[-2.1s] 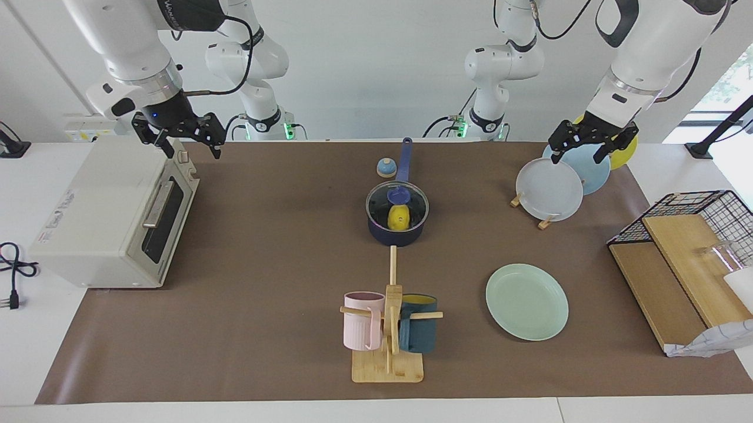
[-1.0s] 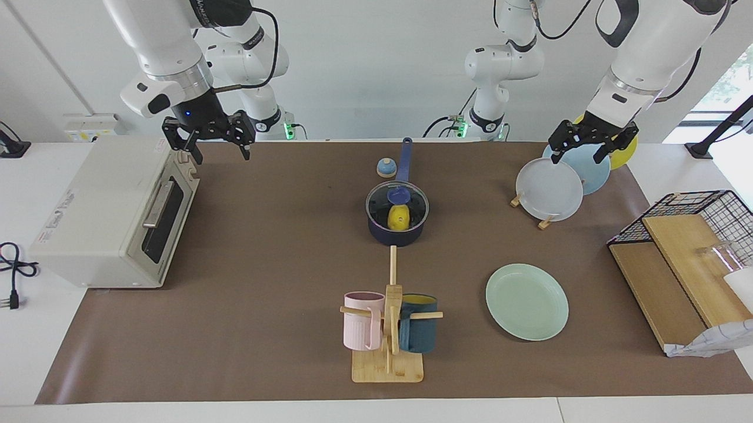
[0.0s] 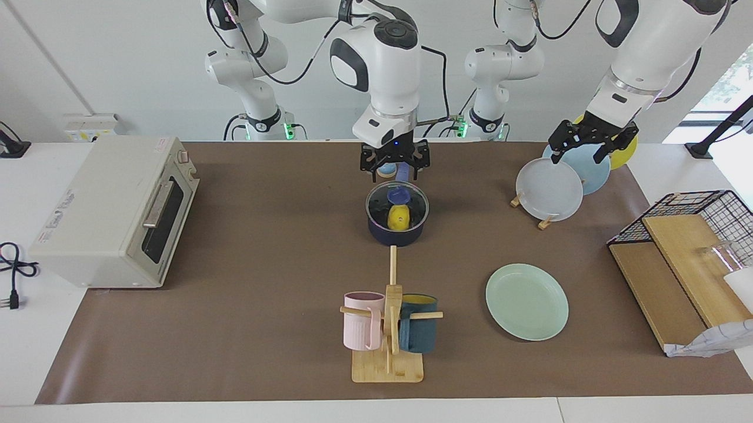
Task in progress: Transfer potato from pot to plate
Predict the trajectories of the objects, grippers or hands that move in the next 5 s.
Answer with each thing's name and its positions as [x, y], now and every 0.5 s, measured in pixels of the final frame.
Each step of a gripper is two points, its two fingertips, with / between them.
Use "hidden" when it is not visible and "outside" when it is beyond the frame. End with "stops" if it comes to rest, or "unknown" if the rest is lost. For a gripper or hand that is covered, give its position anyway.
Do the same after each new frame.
glass lid with blue knob: [397, 207] [397, 207] [397, 207] [397, 207] [397, 207] [399, 207] [391, 209] [333, 229] [250, 228] [239, 231] [242, 239]
robot's left gripper: [557, 161]/[597, 160] [557, 161]/[597, 160] [557, 161]/[597, 160] [557, 161]/[597, 160] [557, 161]/[596, 160] [555, 161]/[595, 160] [555, 161]/[594, 160] [531, 162]/[571, 162] [458, 159]/[497, 159] [393, 183]/[427, 183] [382, 202]/[414, 201]
robot's right gripper: [375, 180]/[412, 178] [379, 186]/[413, 182] [380, 194]/[412, 190] [382, 196]/[412, 192] [385, 198]/[413, 194] [388, 200]/[410, 196] [384, 200]/[407, 197] [320, 221]/[346, 219] [227, 221]/[254, 216] [223, 224]/[248, 220] [226, 236]/[250, 231]

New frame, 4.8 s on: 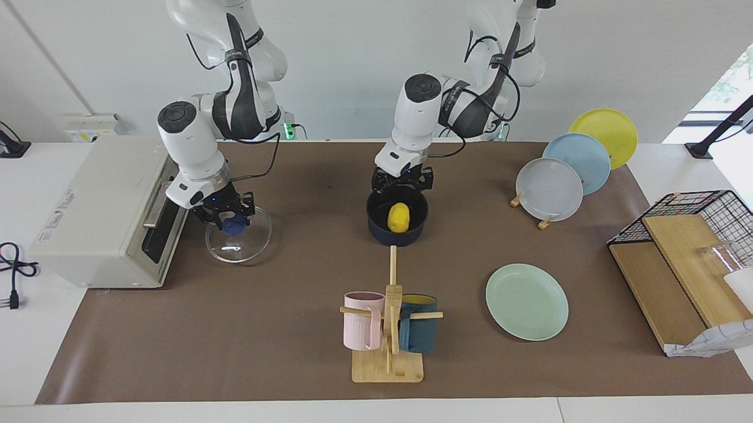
glass lid with blue knob: [239, 235] [245, 243] [250, 246] stops
yellow potato: [399, 217] [399, 217] [399, 217] [399, 217] [398, 218] [399, 213] [444, 206] [534, 241] [541, 290] [541, 313] [538, 313]
robot's left gripper: [382, 197]/[414, 197] [383, 207]/[414, 204] [383, 212]/[412, 209] [382, 217]/[411, 212] [386, 219]/[405, 216] [386, 218]/[405, 215] [421, 199]/[443, 195] [523, 238]/[545, 235] [534, 299]/[555, 298] [531, 309]/[552, 308] [527, 306]/[557, 306]
robot's right gripper: [223, 228]/[247, 224] [231, 240]/[254, 235] [236, 241]/[259, 236] [229, 240]/[262, 233] [200, 204]/[240, 198] [183, 172]/[224, 169] [185, 158]/[227, 155] [175, 158]/[218, 158] [180, 157]/[222, 158] [167, 156]/[209, 158] [156, 156]/[198, 159]

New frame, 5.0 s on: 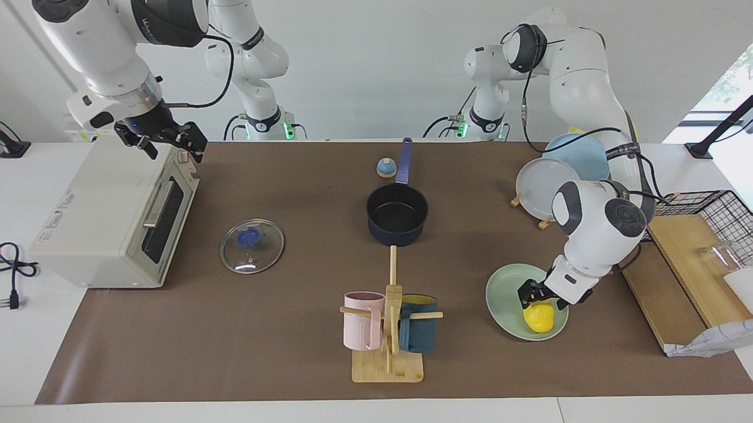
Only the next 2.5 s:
robot's left gripper: [527, 306]/[559, 306] [563, 251]/[604, 250] [575, 180]/[617, 178] [555, 173]/[594, 171] [559, 147]/[599, 145] [554, 148]/[594, 146]

